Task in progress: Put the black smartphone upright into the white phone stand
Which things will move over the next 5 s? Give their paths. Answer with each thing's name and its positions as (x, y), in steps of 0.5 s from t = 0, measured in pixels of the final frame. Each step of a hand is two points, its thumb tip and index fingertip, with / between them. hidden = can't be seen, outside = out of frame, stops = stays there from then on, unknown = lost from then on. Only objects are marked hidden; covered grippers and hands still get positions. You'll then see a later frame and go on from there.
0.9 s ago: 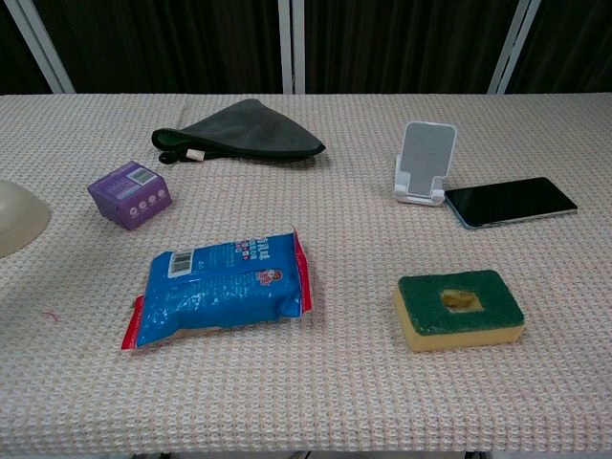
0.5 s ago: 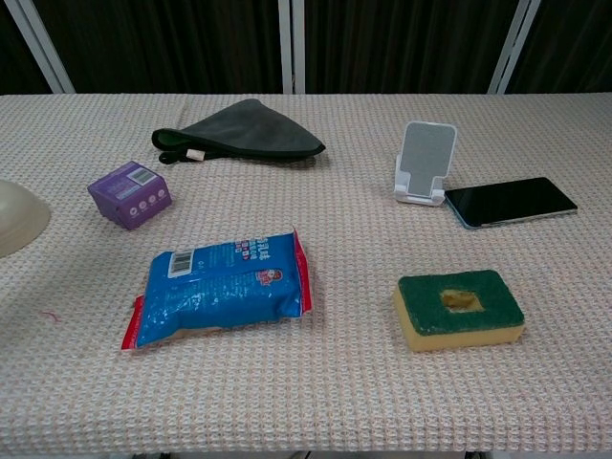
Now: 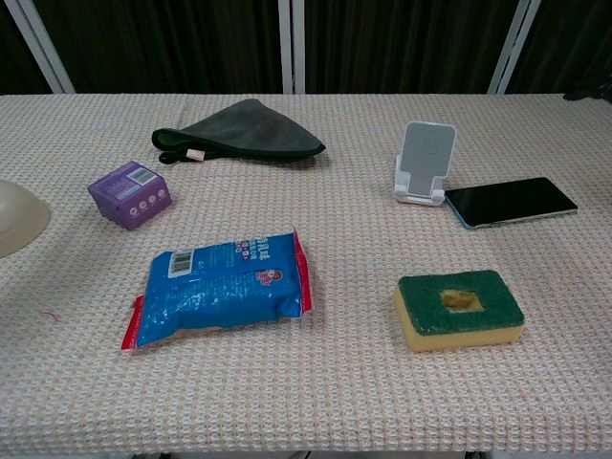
black smartphone: (511, 202) (511, 202) (511, 202) (511, 202) (511, 202) (505, 197) (499, 190) (518, 170) (544, 129) (498, 97) (429, 86)
white phone stand: (425, 164) (425, 164) (425, 164) (425, 164) (425, 164) (418, 162) (413, 161) stops
silver robot hand: (610, 163)/(564, 97) (556, 216)/(493, 157) (548, 220)/(493, 162) (541, 225)/(494, 173) (536, 226)/(497, 186) (527, 218)/(493, 180) (520, 212)/(487, 173) (541, 193)/(503, 149) (588, 141)/(534, 90) (550, 90)/(488, 50) (474, 71)/(405, 46)

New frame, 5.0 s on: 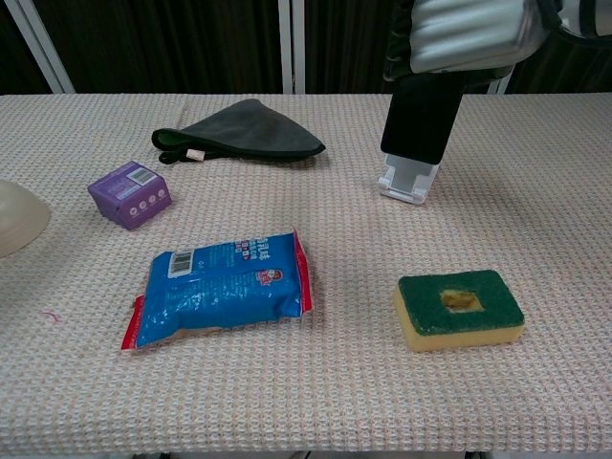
black smartphone: (429, 86) (426, 93) (441, 107) (431, 121) (423, 127) (422, 129) (423, 130) (427, 131) stops
silver robot hand: (474, 71)/(405, 46) (466, 80)/(399, 55) (480, 94)/(415, 68) (469, 107)/(406, 81) (460, 112)/(399, 88) (459, 114)/(397, 90) (461, 115)/(399, 91) (465, 116)/(401, 90) (473, 115)/(375, 74) (473, 118)/(369, 63) outside

